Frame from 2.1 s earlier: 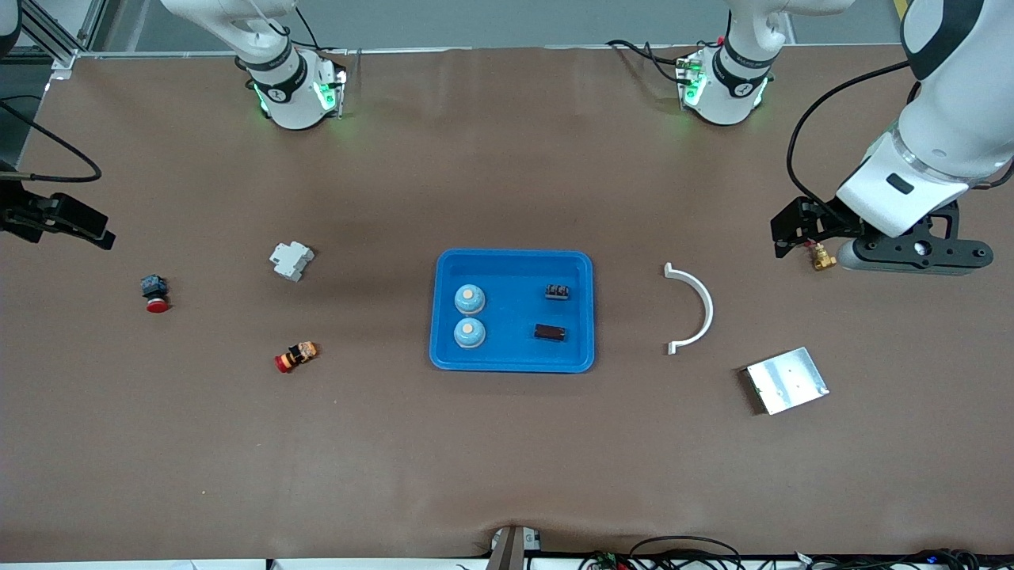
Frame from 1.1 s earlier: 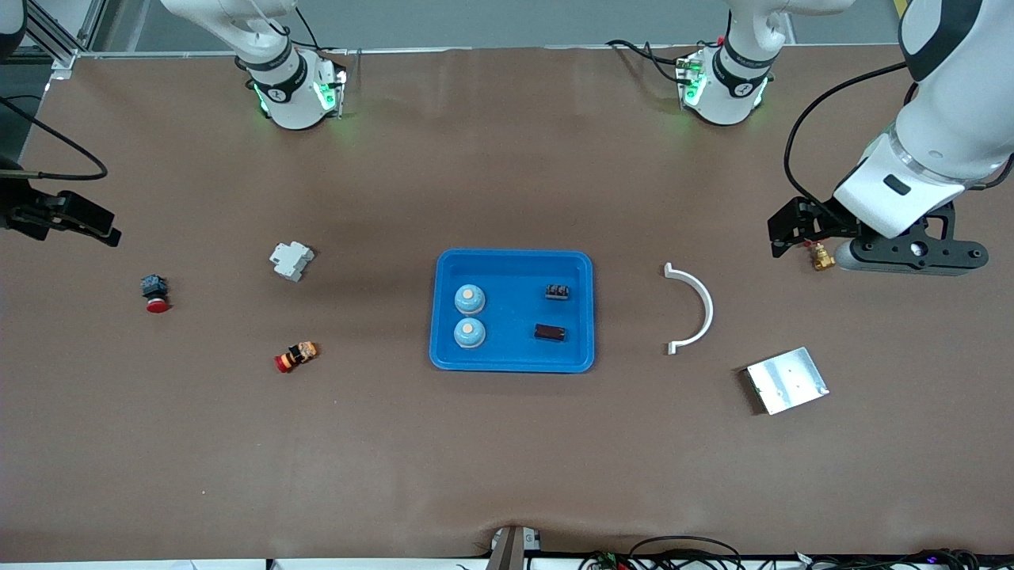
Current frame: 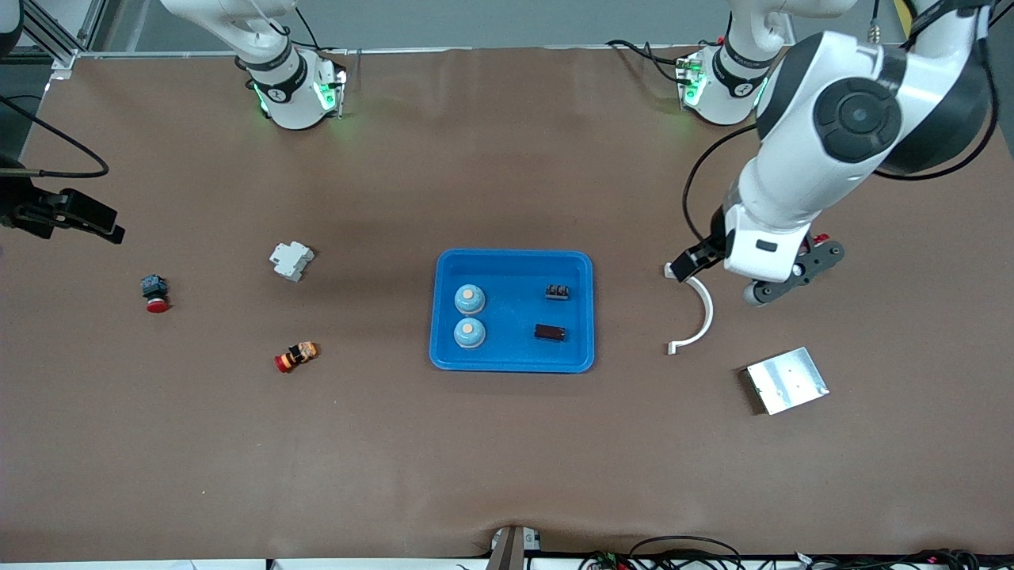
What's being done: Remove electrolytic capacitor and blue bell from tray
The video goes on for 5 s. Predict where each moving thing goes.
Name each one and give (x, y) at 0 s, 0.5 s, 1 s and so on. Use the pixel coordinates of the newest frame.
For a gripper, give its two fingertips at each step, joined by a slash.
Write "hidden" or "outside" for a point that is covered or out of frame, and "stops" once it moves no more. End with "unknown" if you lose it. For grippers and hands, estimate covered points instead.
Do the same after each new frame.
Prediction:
robot's left gripper: (683, 276)/(730, 248) (644, 304)/(671, 262) (601, 315)/(614, 269) (577, 315)/(585, 271) (564, 316)/(570, 274) (553, 315)/(559, 274) (552, 319)/(558, 279) (551, 317)/(556, 278) (551, 312)/(556, 279) (551, 305)/(553, 291) (553, 293)/(558, 279)
robot's right gripper: (55, 233)/(120, 237) (75, 238)/(140, 238) (199, 299)/(256, 292) (307, 334)/(355, 330) (404, 326)/(448, 333) (433, 320)/(476, 330) (441, 326)/(482, 335) (448, 324)/(489, 332) (454, 326)/(494, 334) (455, 329)/(489, 335) (459, 335)/(487, 341)

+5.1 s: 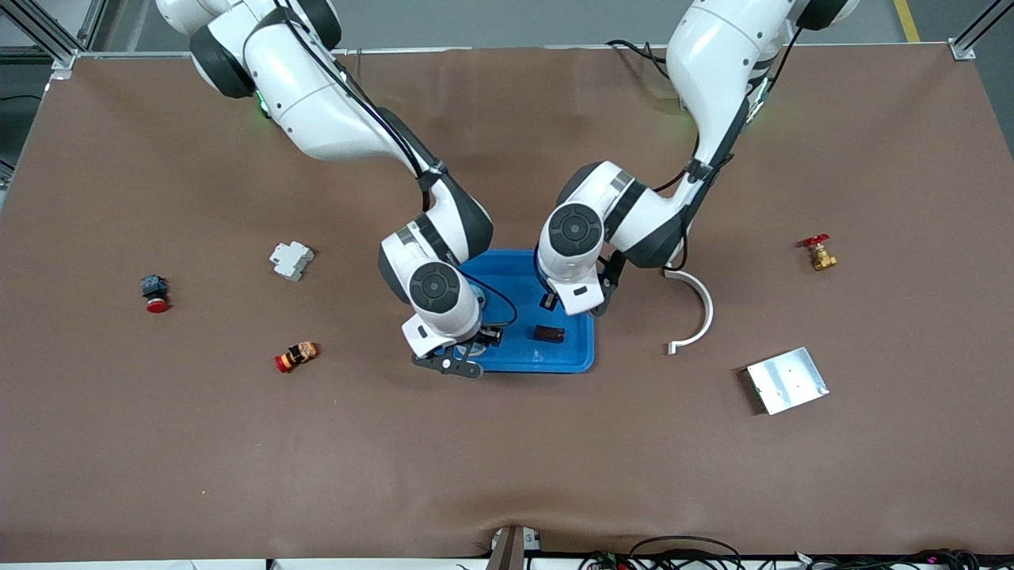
light blue bell: (474, 340) (402, 339) (294, 332) (237, 304) (202, 292) (199, 282) (203, 275) stops
robot's left gripper: (553, 293)/(559, 279) (564, 294)/(577, 283) (594, 307)/(609, 302) (634, 311)/(650, 311) (656, 313)/(671, 314) (658, 309)/(672, 310) (657, 308)/(677, 310) (652, 309)/(693, 311) (651, 315)/(693, 315) (630, 323)/(669, 307) (582, 331)/(606, 298)
robot's right gripper: (458, 336)/(486, 342) (387, 332)/(418, 339) (279, 334)/(312, 334) (220, 306)/(251, 301) (182, 298)/(212, 291) (185, 281)/(213, 274) (190, 275)/(217, 268) (186, 272)/(214, 265) (175, 273)/(214, 265) (228, 287)/(271, 287) (282, 290)/(327, 294)

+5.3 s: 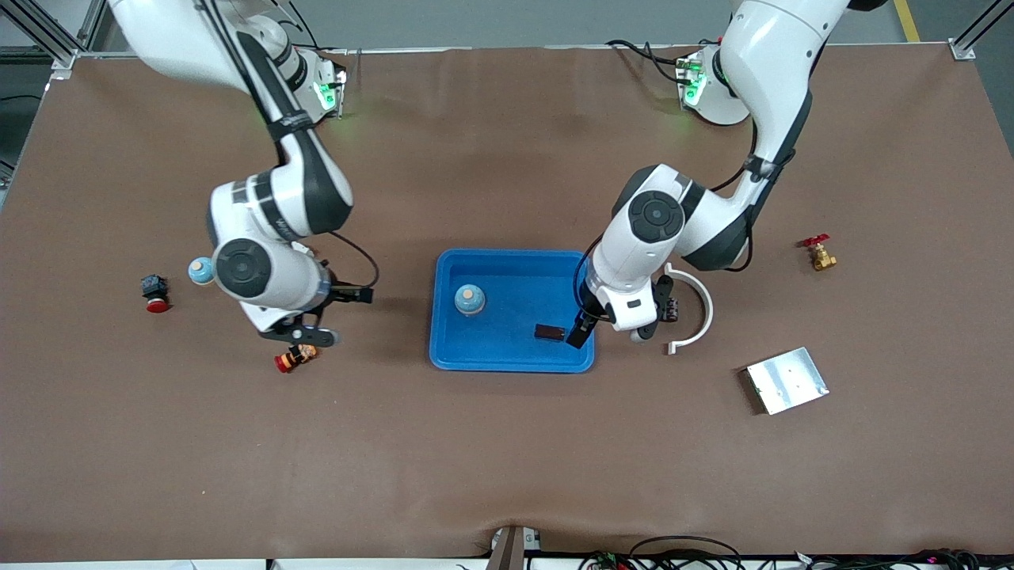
robot's left gripper: (573, 341)/(591, 303) (559, 351)/(569, 310) (551, 356)/(559, 316) (547, 355)/(556, 316) (548, 354)/(556, 315) (546, 353)/(555, 314) (544, 347)/(551, 319) (547, 344)/(552, 332) (560, 331)/(569, 321) (603, 316)/(616, 310) (683, 301)/(698, 299)
robot's right gripper: (317, 290)/(362, 296) (371, 286)/(415, 290) (373, 293)/(416, 298) (404, 297)/(448, 299) (377, 301)/(422, 305) (385, 307)/(430, 310) (438, 303)/(481, 302) (445, 307)/(487, 307) (454, 294)/(494, 295) stops

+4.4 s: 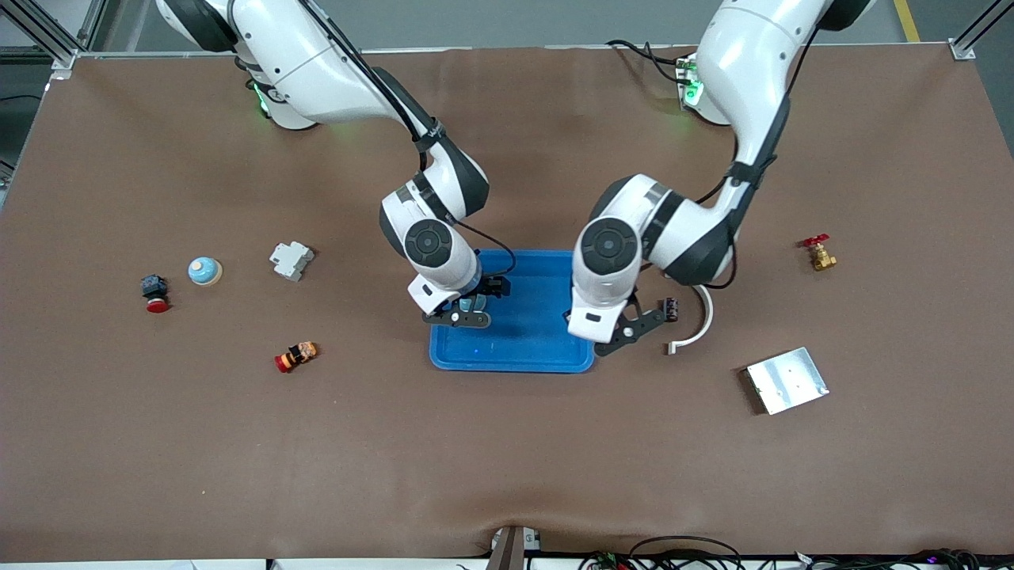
light blue bell: (472, 301) (474, 302) (474, 302) (477, 307) (462, 316) (383, 340) (287, 352) (246, 347) stops
robot's left gripper: (591, 319)/(604, 312) (672, 304)/(687, 302) (717, 295)/(732, 296) (735, 291)/(749, 293) (732, 295)/(745, 297) (733, 300)/(746, 302) (728, 300)/(750, 304) (720, 298)/(760, 304) (724, 306)/(765, 311) (724, 311)/(766, 311) (735, 323)/(782, 323)
robot's right gripper: (458, 291)/(498, 293) (459, 294)/(498, 296) (456, 296)/(496, 297) (465, 302)/(493, 304) (459, 305)/(486, 307) (375, 334)/(404, 338) (263, 351)/(293, 347) (223, 348)/(252, 341) (228, 341)/(256, 335) (224, 341)/(260, 332) (216, 344)/(257, 334)

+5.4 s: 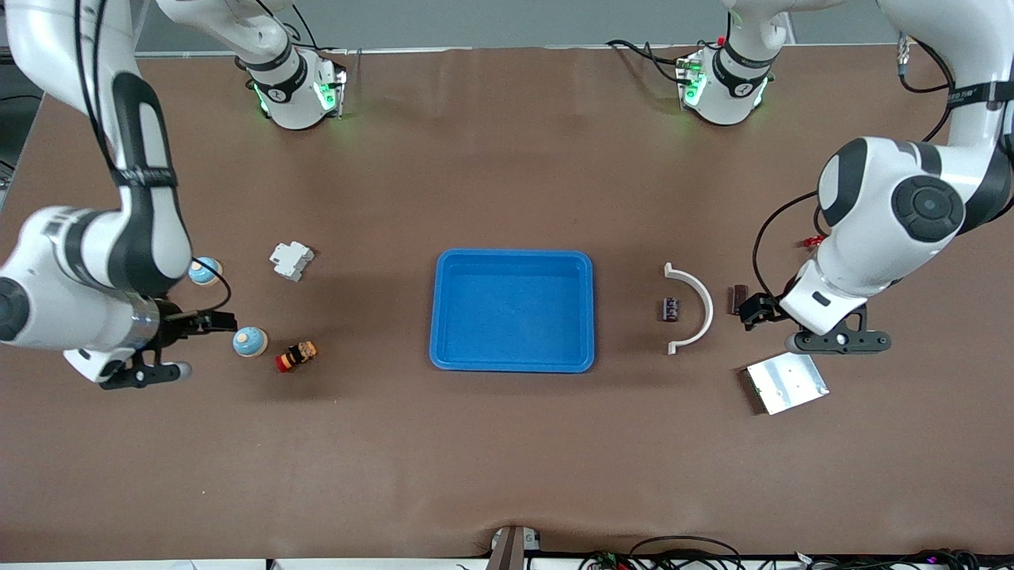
robot's left gripper: (750, 326)/(802, 326) (776, 307)/(835, 306) (814, 289)/(879, 289) (823, 258)/(891, 260) (818, 244)/(886, 246) (819, 239)/(887, 242) (820, 239)/(888, 242) stops
robot's right gripper: (188, 333)/(233, 326) (141, 281)/(192, 273) (107, 254)/(162, 251) (59, 229)/(120, 229) (54, 226)/(115, 227) (51, 228)/(114, 226) stops

